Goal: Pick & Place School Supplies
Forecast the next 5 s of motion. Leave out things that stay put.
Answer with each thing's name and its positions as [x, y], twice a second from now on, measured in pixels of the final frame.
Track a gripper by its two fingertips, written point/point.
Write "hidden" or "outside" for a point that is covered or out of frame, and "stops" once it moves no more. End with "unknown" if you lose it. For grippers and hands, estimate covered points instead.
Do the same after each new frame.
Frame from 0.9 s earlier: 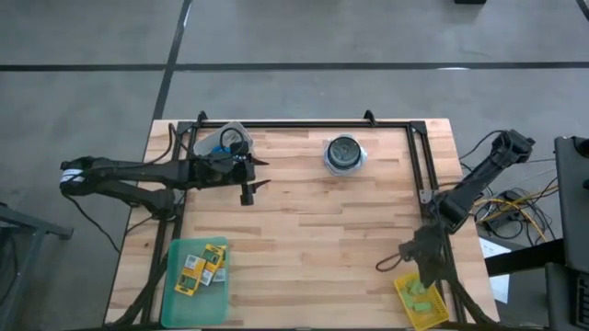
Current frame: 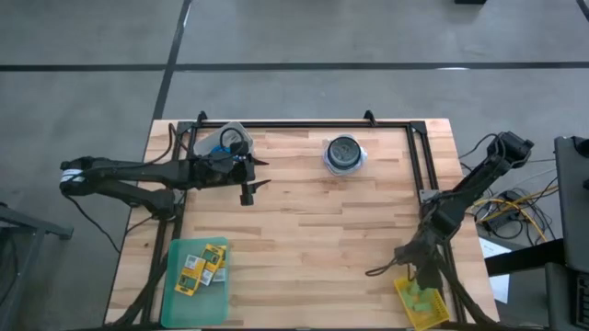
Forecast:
robot's right gripper: [422, 291]/[420, 283] [432, 292]/[429, 287] [383, 244]/[377, 236] [347, 190]/[346, 181] [325, 171]/[324, 167] [342, 172]/[341, 168] [359, 180]/[358, 175] [366, 180]/[365, 176] [373, 188]/[373, 184] [374, 183]/[374, 179] [374, 181]/[374, 177]

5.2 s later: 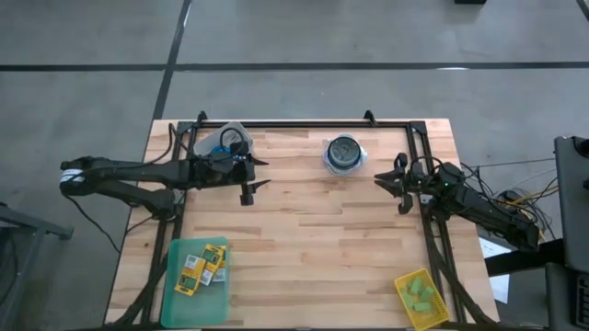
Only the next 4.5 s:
robot's left gripper: [268, 163]/[270, 178] [268, 162]/[270, 178] [243, 170]/[244, 186] [225, 174]/[225, 190] [232, 189]/[231, 203] stops

